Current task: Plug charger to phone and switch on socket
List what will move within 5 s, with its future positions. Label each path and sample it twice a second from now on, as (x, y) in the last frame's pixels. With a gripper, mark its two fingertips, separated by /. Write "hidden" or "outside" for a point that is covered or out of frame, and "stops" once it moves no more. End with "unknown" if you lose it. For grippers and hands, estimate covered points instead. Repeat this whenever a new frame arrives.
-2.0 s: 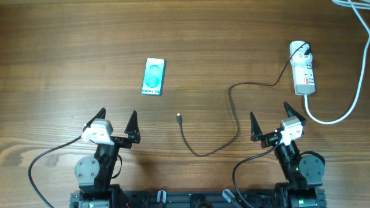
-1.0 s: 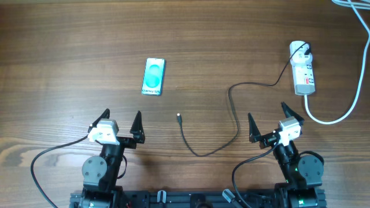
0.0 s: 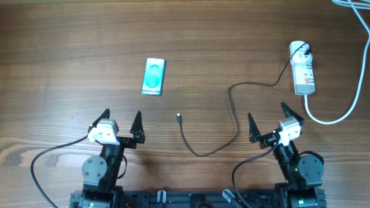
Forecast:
robot's left gripper: (109, 110)/(139, 112) (109, 110)/(139, 112) (109, 110)/(139, 112) (109, 110)/(139, 112) (109, 110)/(139, 112) (109, 110)/(139, 112) (109, 110)/(139, 112) (109, 110)/(139, 112) (109, 110)/(139, 112) (105, 105)/(136, 108) (88, 79)/(124, 75)

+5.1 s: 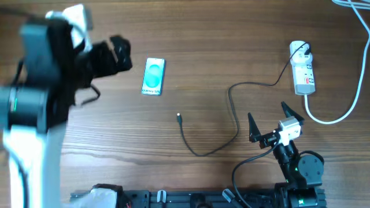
blue-screen smartphone: (153, 76) (153, 76) (153, 76) (153, 76) (156, 77) (156, 77) (156, 77) (155, 77) (157, 83) (161, 97) (159, 96)
robot's left gripper: (92, 54)/(128, 47) (140, 44)/(140, 43) (150, 60)/(174, 57) (144, 73)/(169, 73) (148, 80)/(169, 80) (146, 80)/(170, 78) (146, 80)/(169, 78) (150, 87)/(166, 85) (145, 81)/(162, 78) (151, 103)/(168, 100) (150, 95)/(168, 91)

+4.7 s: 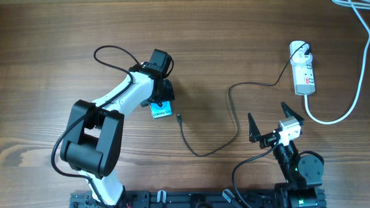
robot's left gripper: (150, 100)/(168, 96) (149, 95)/(169, 90) (147, 85)/(172, 79) (150, 91)/(176, 86) (148, 97)/(169, 93) (141, 94)/(166, 89) (145, 94)/(170, 91) (146, 97)/(170, 95) (151, 96)/(172, 94) stops
robot's right gripper: (250, 114)/(281, 103) (250, 114)/(281, 103) (250, 114)/(281, 103) (250, 114)/(281, 103) (250, 114)/(281, 103) (250, 114)/(281, 103) (250, 114)/(281, 103) (250, 114)/(281, 103) (246, 117)/(273, 101) (239, 90)/(262, 80) (211, 98)/(227, 100)

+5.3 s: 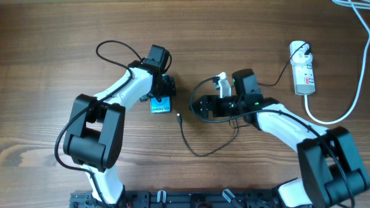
blue-screen smartphone: (160, 94) (159, 94) (157, 93) (158, 93) (167, 93) (175, 94) (178, 88) (174, 69) (173, 71) (172, 75) (173, 75)
robot's left gripper: (150, 95)/(171, 92) (150, 95)/(169, 92) (148, 95)/(166, 92) (153, 93)/(169, 89) (169, 97)/(182, 91) (170, 96)/(184, 91) (174, 97)/(190, 92) (175, 66)/(180, 67) (177, 67)/(177, 68) (177, 69)/(177, 70) (178, 71)/(178, 71)
robot's right gripper: (190, 107)/(207, 107) (189, 108)/(206, 107) (189, 107)/(207, 107) (185, 106)/(201, 104) (172, 103)/(187, 102) (176, 102)/(182, 102) (179, 105)/(179, 105) (176, 79)/(176, 78) (175, 86)/(175, 85) stops

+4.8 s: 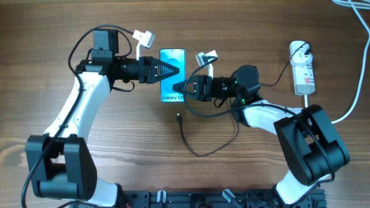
blue-screen smartphone: (173, 75) (172, 75) (172, 76) (170, 79) (169, 85) (164, 104) (165, 105) (167, 110) (166, 110) (153, 98) (139, 87)
robot's left gripper: (177, 70)/(178, 71) (178, 71)/(179, 72) (178, 71)/(178, 71) (178, 72)/(178, 72) (167, 84)/(167, 84) (164, 102)/(165, 102) (165, 103)/(165, 103) (166, 107)/(169, 107) (166, 107)/(167, 107) (156, 79)/(156, 79) (141, 80)/(141, 80)
robot's right gripper: (174, 88)/(174, 88) (174, 87)/(174, 87) (174, 86)/(174, 86) (174, 85)/(174, 85) (175, 86)/(180, 88) (181, 99)/(193, 102) (181, 99)/(194, 102) (181, 99)/(194, 102) (181, 99)/(194, 102) (181, 99)/(194, 102) (187, 107)/(205, 111)

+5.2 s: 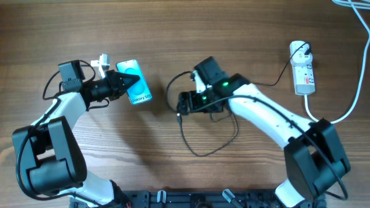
blue-screen smartphone: (134, 82) (132, 81) (132, 81) (132, 81) (132, 81) (132, 81) (132, 81) (131, 77) (127, 74) (125, 70) (127, 70)
black charger cable: (234, 110) (234, 110) (234, 110) (234, 110) (235, 109) (236, 108) (236, 108) (230, 105) (219, 101) (214, 98) (213, 98)
robot's left gripper: (138, 78)/(138, 78) (136, 78)/(136, 78) (136, 78)/(136, 78) (136, 78)/(136, 78) (136, 78)/(136, 78) (136, 78)/(136, 78) (136, 78)/(136, 78) (136, 72)/(136, 72) (133, 73)/(133, 73) (131, 66)/(131, 66) (132, 66)/(132, 66)
robot's right gripper: (178, 108)/(202, 107) (177, 113)/(178, 112) (176, 124)/(183, 122) (179, 123)/(184, 122) (187, 118)/(188, 118) (187, 121)/(189, 120) (187, 119)/(187, 119) (172, 120)/(172, 120) (142, 110)/(142, 110) (141, 104)/(141, 104) (139, 104)/(139, 104)

